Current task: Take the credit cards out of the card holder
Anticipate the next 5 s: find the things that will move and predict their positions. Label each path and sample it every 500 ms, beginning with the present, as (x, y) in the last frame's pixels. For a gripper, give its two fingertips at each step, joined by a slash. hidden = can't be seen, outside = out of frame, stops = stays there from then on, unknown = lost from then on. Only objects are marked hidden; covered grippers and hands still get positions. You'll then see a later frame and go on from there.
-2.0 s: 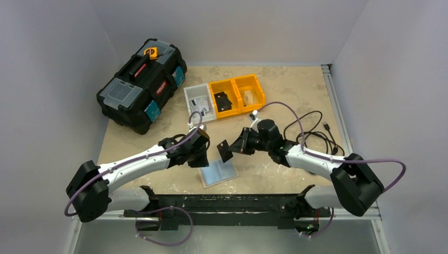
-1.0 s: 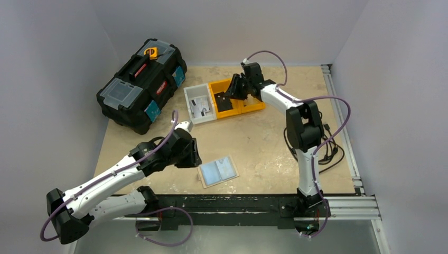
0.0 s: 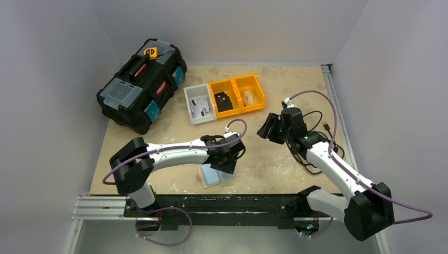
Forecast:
robot's left gripper: (223, 169)/(231, 171) (221, 170)/(229, 172) (224, 171)/(224, 171) (220, 173)/(220, 173) (219, 173)/(219, 173) (216, 173)/(218, 173) (194, 170)/(199, 170) (193, 170)/(198, 170) (207, 170)/(210, 170) (215, 175)/(218, 174) (217, 174)/(219, 173)
robot's right gripper: (258, 132)/(266, 135) (254, 145)/(262, 147) (245, 152)/(251, 154) (234, 166)/(236, 166) (227, 167)/(228, 167) (221, 166)/(223, 166) (213, 173)/(214, 173) (201, 180)/(203, 180) (211, 165)/(215, 165) (224, 169)/(227, 169) (225, 169)/(226, 169)

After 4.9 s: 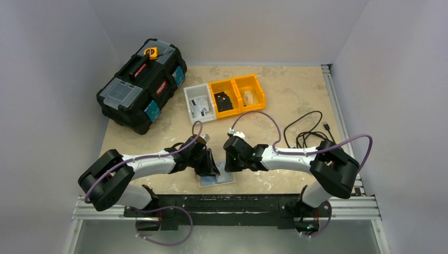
silver card: (223, 173) (222, 173) (219, 172) (218, 172) (217, 172) (215, 171) (209, 170) (204, 157) (200, 121) (195, 106) (194, 103)
robot's left gripper: (217, 174)/(219, 173) (216, 174)/(218, 173) (214, 174)/(216, 173) (212, 173)/(214, 173) (213, 173)/(213, 173) (209, 172)/(209, 172) (205, 174)/(205, 174) (200, 164)/(200, 164) (196, 118)/(196, 118) (197, 98)/(197, 98) (191, 94)/(191, 94)
robot's right gripper: (225, 169)/(226, 169) (225, 169)/(225, 169) (223, 169)/(224, 169) (224, 169)/(224, 169) (223, 169)/(224, 169) (223, 168)/(223, 168) (223, 168)/(223, 168) (226, 163)/(229, 163) (218, 146)/(236, 146) (226, 144)/(244, 144) (230, 148)/(249, 148)

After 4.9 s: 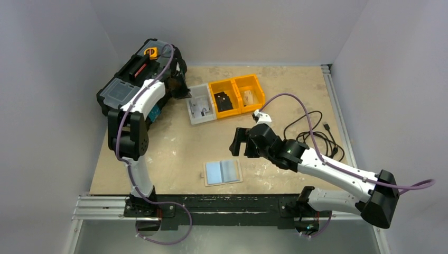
robot's left gripper: (191, 96)/(191, 96) (190, 89)/(190, 89) (193, 95)/(193, 95) (198, 109)/(207, 107) (204, 117)/(212, 116) (222, 166)/(231, 169) (227, 172)/(236, 176) (229, 173)/(233, 174) (230, 172)/(230, 172) (225, 174)/(225, 174) (221, 174)/(221, 174)
robot's right gripper: (231, 147)/(250, 148) (229, 151)/(248, 151) (228, 150)/(247, 150) (226, 152)/(244, 151) (235, 149)/(253, 151) (247, 147)/(265, 152) (249, 148)/(267, 154) (249, 150)/(266, 155) (245, 157)/(259, 161) (235, 166)/(242, 167) (227, 167)/(231, 167)

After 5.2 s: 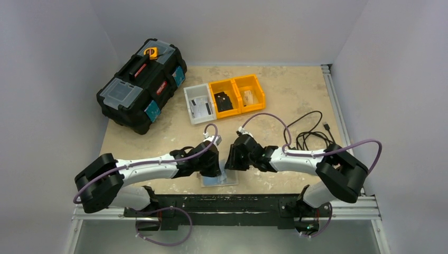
gold card: hidden hidden (226, 175) (226, 175) (226, 175) hidden (229, 176) (236, 178) (234, 178) stops
robot's left gripper: (221, 173)/(221, 173) (212, 171)/(217, 172) (193, 167)/(201, 166) (204, 168)/(211, 168) (223, 173)/(231, 175) (225, 176)/(230, 178) (228, 175)/(228, 175) (226, 170)/(226, 170) (210, 165)/(215, 165) (200, 166)/(205, 166) (214, 168)/(218, 168)
robot's right gripper: (225, 167)/(229, 167) (218, 170)/(221, 170) (208, 174)/(211, 174) (218, 159)/(221, 159) (244, 159)/(249, 160) (245, 160)/(249, 161) (243, 162)/(247, 163) (230, 168)/(234, 168) (218, 167)/(222, 167) (205, 171)/(209, 170) (224, 157)/(228, 158)

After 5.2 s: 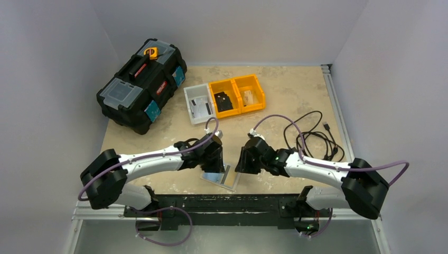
robot's right gripper: (235, 170)/(240, 170) (238, 173)/(240, 173) (233, 169)/(235, 169) (232, 168)/(233, 168) (231, 167)/(232, 167) (232, 168)/(235, 168) (232, 169)/(235, 169) (230, 169)/(232, 169) stops

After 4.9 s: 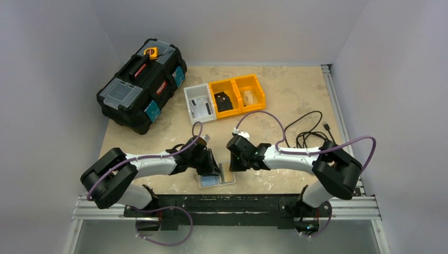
gold card: (226, 173) (225, 173) (224, 173) (221, 173) (217, 174) (210, 174) (207, 164) (213, 150) (223, 133) (236, 111) (249, 92)
robot's left gripper: (219, 174)/(221, 173) (219, 175)/(221, 174) (218, 175)/(219, 174) (217, 174)/(217, 174) (211, 175)/(211, 175) (204, 175)/(204, 175) (202, 165)/(202, 165) (207, 149)/(207, 149) (211, 148)/(211, 148) (199, 151)/(208, 145) (192, 157)/(203, 153)
robot's right gripper: (230, 169)/(231, 169) (229, 169)/(229, 169) (228, 168)/(228, 168) (227, 169)/(227, 169) (226, 170)/(226, 170) (226, 170)/(227, 170) (215, 152)/(225, 152) (215, 147)/(221, 149) (215, 144)/(215, 144) (232, 111)/(232, 111) (248, 87)/(248, 87)

